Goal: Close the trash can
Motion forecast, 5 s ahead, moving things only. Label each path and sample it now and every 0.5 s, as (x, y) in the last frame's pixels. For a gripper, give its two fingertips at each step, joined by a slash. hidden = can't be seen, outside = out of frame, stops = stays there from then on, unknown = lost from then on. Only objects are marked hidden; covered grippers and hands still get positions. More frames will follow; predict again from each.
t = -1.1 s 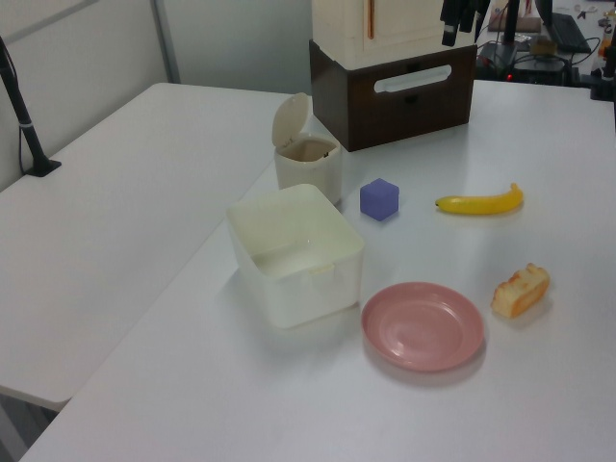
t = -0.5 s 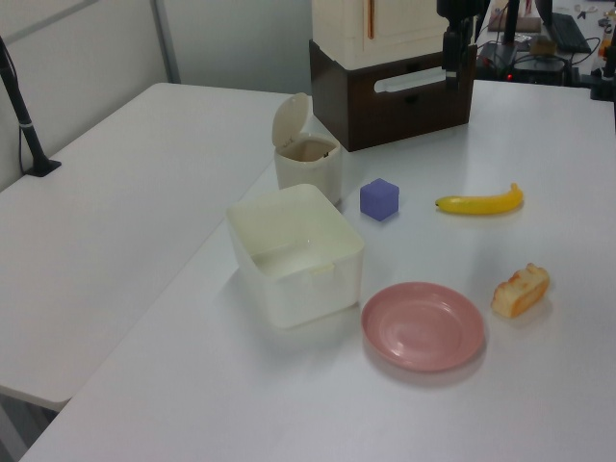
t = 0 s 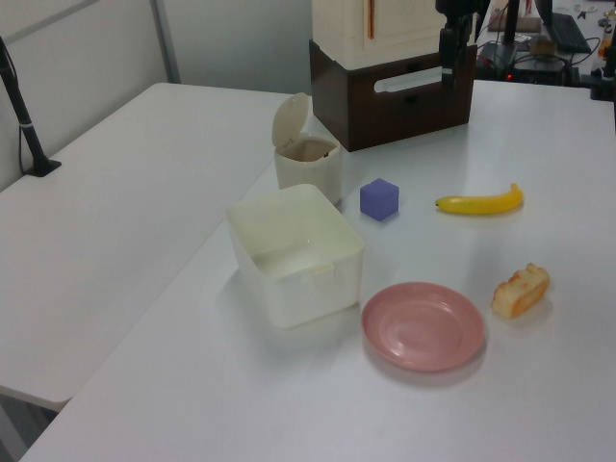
small cream trash can: (307, 157) (307, 157) (307, 157) (307, 157) (307, 157) (308, 157) (309, 162) (312, 167) (317, 167) (309, 167) (304, 166)
gripper: (458, 65)/(447, 85) (424, 71)/(406, 88) (361, 108)/(361, 108) (319, 75)/(319, 75) (300, 63)/(299, 63) (298, 92)/(298, 92) (301, 105)/(300, 105) (326, 138)/(326, 138) (333, 140)/(333, 140) (320, 140)/(319, 140) (305, 127)/(304, 127)

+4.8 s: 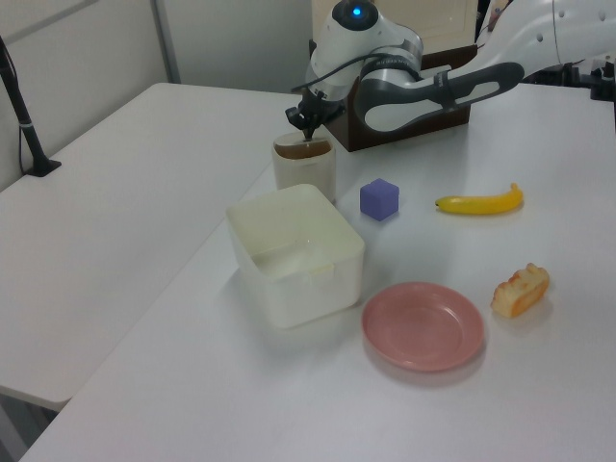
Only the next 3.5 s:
small cream trash can: (304, 167) (304, 166) (307, 167) (311, 166) (315, 164) stops
gripper: (308, 133)/(307, 133) (302, 128)/(301, 128) (294, 151)/(293, 151) (304, 147)/(303, 147) (308, 146)/(307, 146) (334, 80)/(320, 82) (438, 53)/(417, 71) (463, 48)/(444, 63)

